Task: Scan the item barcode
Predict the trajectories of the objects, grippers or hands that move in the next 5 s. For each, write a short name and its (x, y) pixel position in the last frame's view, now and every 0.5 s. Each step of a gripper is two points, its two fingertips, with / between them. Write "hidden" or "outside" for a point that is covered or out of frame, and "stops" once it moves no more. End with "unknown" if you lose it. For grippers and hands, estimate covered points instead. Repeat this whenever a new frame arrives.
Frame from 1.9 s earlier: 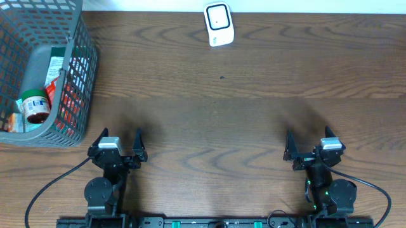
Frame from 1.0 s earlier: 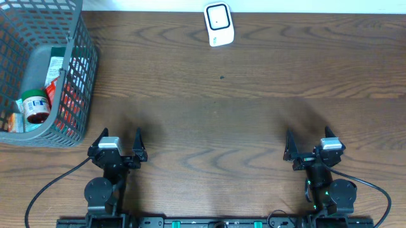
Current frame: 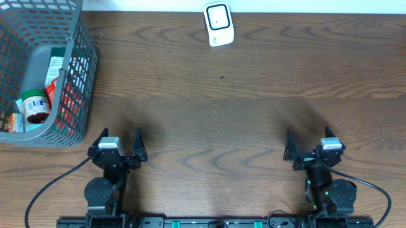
white jar with green lid: (36, 106) (36, 106) (36, 106) (36, 106) hidden (36, 106) (36, 106) (36, 106) (36, 107) (36, 107) (18, 92)
robot's left gripper: (108, 129)/(138, 129) (108, 129)/(138, 129) (108, 129)/(138, 129) (117, 131)/(147, 135) (100, 69)/(136, 67) (3, 43)/(29, 21) (1, 103)/(29, 81) (21, 117)/(47, 97) (28, 119)/(50, 103) (32, 119)/(49, 106) (11, 103)/(29, 88)

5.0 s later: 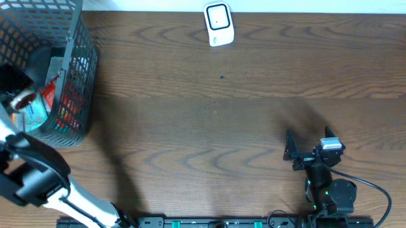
white jar with green lid: (18, 92) (35, 62) (76, 56) (151, 87) (226, 117) (241, 123) stops
robot's left gripper: (11, 103)/(29, 88) outside (109, 73)/(136, 68) (201, 103)/(224, 106) (229, 123)/(249, 127) (231, 126)/(250, 128) (230, 126)/(252, 128) (228, 125)/(253, 128) (230, 118)/(256, 121) (232, 119)/(256, 123) (232, 122)/(252, 125)

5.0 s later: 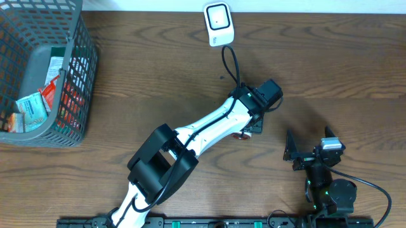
robot's left gripper: (232, 122)/(252, 125) (230, 124)/(254, 127) (213, 92)/(243, 96) (95, 63)/(123, 53) (176, 85)/(204, 94) (224, 104)/(245, 123) (236, 113)/(255, 133) (232, 115)/(253, 132) (234, 120)/(247, 127) (229, 121)/(253, 128) (228, 120)/(252, 127)

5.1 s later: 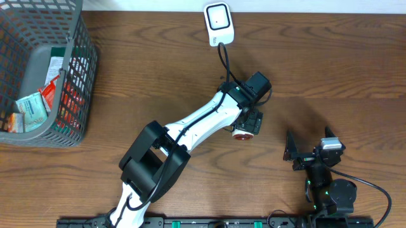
red snack pouch: (60, 97) (60, 97) (60, 97) hidden hidden (60, 97) (60, 97) (49, 90) (35, 81) (60, 74) (149, 101)
robot's left gripper: (228, 120)/(252, 127) (227, 114)/(252, 120) (153, 65)/(186, 64) (22, 45)/(59, 27) (1, 82)/(33, 57) (34, 94)/(62, 74) (50, 102)/(74, 85) (62, 102)/(69, 97) (20, 67)/(27, 62) (56, 73)/(65, 67) (176, 107)/(184, 106)

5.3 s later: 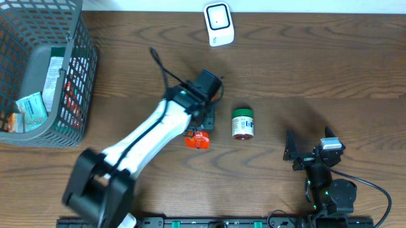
red snack pouch: (200, 122) (204, 132) (204, 132) (206, 134) (205, 133) (204, 133) (213, 132) (217, 132) stops
robot's left gripper: (196, 124)/(203, 124) (189, 118)/(215, 118) (207, 121)/(209, 121) (207, 139)/(210, 139) (185, 110)/(189, 109) (181, 128)/(187, 128) (191, 128)/(198, 129) (193, 127)/(200, 127) (188, 128)/(200, 129) (127, 50)/(158, 46) (10, 61)/(41, 41)

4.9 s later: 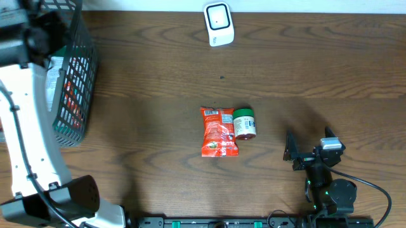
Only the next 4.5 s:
thin red stick sachet: (71, 106) (71, 106) (71, 106) (71, 106) (71, 106) (36, 84) (80, 91) (167, 115) (183, 131) (185, 134)
robot's left gripper: (23, 51)/(55, 33) (5, 81)/(34, 58) (38, 95)/(64, 76) (58, 100)/(72, 91) (68, 103)/(69, 102) (14, 61)/(15, 60) (71, 77)/(72, 76) (170, 107)/(171, 107) (184, 126)/(186, 126) (179, 130)/(188, 129)

